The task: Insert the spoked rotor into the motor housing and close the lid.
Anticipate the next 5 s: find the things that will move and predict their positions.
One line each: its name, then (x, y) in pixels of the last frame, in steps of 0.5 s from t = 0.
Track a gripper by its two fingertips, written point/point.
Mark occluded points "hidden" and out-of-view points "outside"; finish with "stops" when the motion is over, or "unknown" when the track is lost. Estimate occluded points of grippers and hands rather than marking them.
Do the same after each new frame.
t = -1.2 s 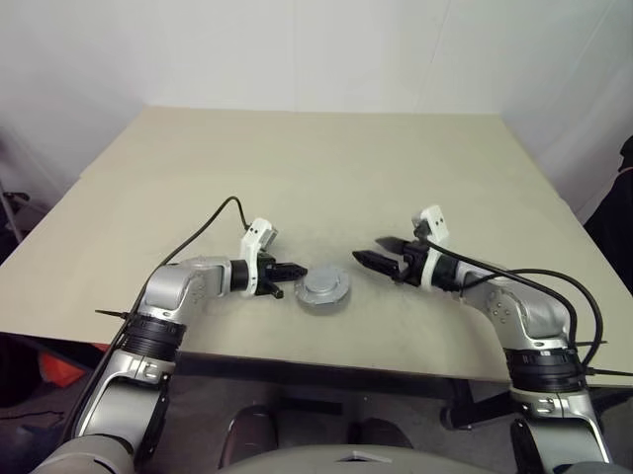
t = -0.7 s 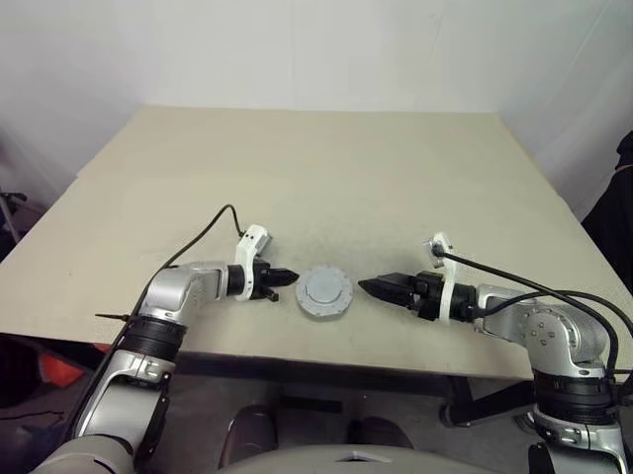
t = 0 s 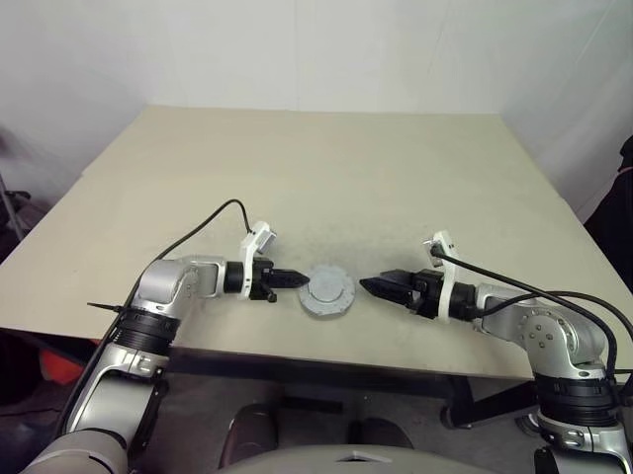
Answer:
round gray motor housing with lid: (326, 291) (327, 290) (326, 288) (321, 285) (324, 263) (326, 240) (315, 199) (289, 194) (289, 199) (285, 201) (244, 206)
left gripper: (310, 279)/(306, 282) (310, 282)/(306, 284) (309, 279)/(306, 282) (306, 274)/(302, 277) (295, 256)/(292, 260) (285, 238)/(283, 242) (271, 215)/(269, 223) (263, 187)/(264, 212) (277, 182)/(275, 209) (281, 189)/(275, 214) (241, 194)/(237, 217)
right gripper: (359, 281)/(379, 274) (361, 290)/(371, 295) (341, 286)/(352, 292) (318, 276)/(329, 285) (322, 250)/(332, 264) (327, 225)/(335, 242) (318, 184)/(326, 205) (292, 177)/(301, 200) (290, 182)/(300, 204) (287, 178)/(301, 205) (303, 181)/(320, 206)

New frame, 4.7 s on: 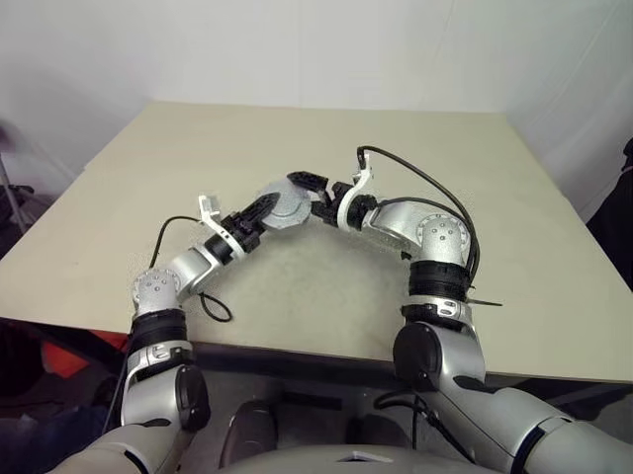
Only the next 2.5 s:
round gray motor housing with lid: (283, 204) (218, 207) (196, 221) (193, 225) (191, 227) (187, 229)
left gripper: (280, 193)/(274, 216) (215, 195)/(213, 217) (193, 201)/(191, 226) (189, 183)/(176, 202) (258, 211)/(236, 204) (308, 239)/(286, 215)
right gripper: (287, 176)/(304, 206) (314, 184)/(331, 206) (315, 191)/(333, 214) (318, 192)/(342, 202) (353, 221)/(378, 208) (373, 250)/(395, 224)

